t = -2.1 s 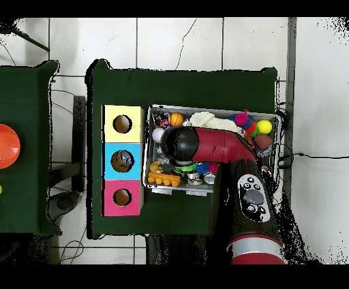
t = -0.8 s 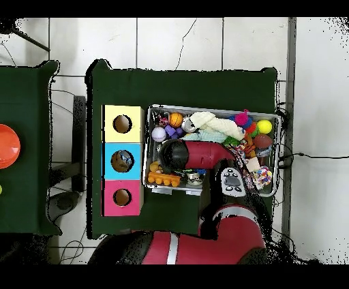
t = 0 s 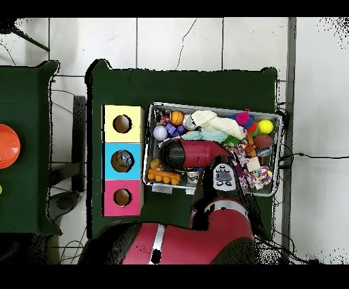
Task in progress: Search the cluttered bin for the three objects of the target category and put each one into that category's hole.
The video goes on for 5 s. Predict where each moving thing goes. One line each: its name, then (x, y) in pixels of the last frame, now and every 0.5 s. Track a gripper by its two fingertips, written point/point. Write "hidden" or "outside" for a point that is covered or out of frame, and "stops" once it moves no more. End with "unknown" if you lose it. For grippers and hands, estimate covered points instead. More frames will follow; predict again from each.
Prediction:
silver toy robot: (169, 143) (169, 144) (170, 144) (170, 144) (170, 144) (170, 144) (170, 144) (170, 144) (171, 143) (171, 144) (176, 142)
gripper: (184, 145)/(184, 145) (183, 147)/(183, 147) (188, 156)/(188, 156) (190, 159)/(190, 159) (180, 158)/(180, 158) (170, 156)/(170, 156) (162, 155)/(162, 155) (162, 155)/(162, 155) (160, 154)/(160, 154) (157, 153)/(157, 153) (170, 149)/(170, 149)

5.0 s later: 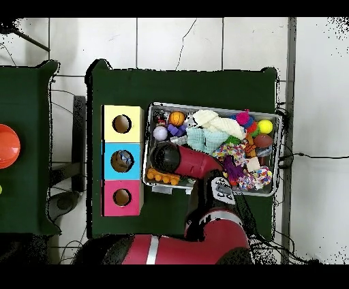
gripper: (170, 149)/(170, 149) (183, 151)/(183, 151) (190, 150)/(190, 150) (191, 154)/(191, 154) (187, 164)/(187, 164) (182, 165)/(182, 165) (177, 161)/(177, 161) (175, 162)/(176, 162) (170, 162)/(181, 162) stops

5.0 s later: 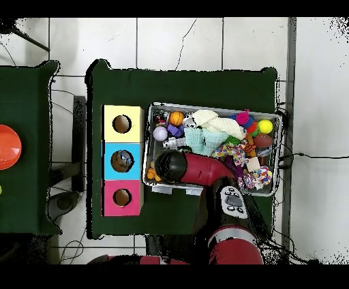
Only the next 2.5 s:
gripper: (170, 162)/(181, 162) (170, 162)/(180, 162) (170, 163)/(180, 163) (170, 160)/(180, 160) (168, 151)/(179, 152) (166, 148)/(177, 150)

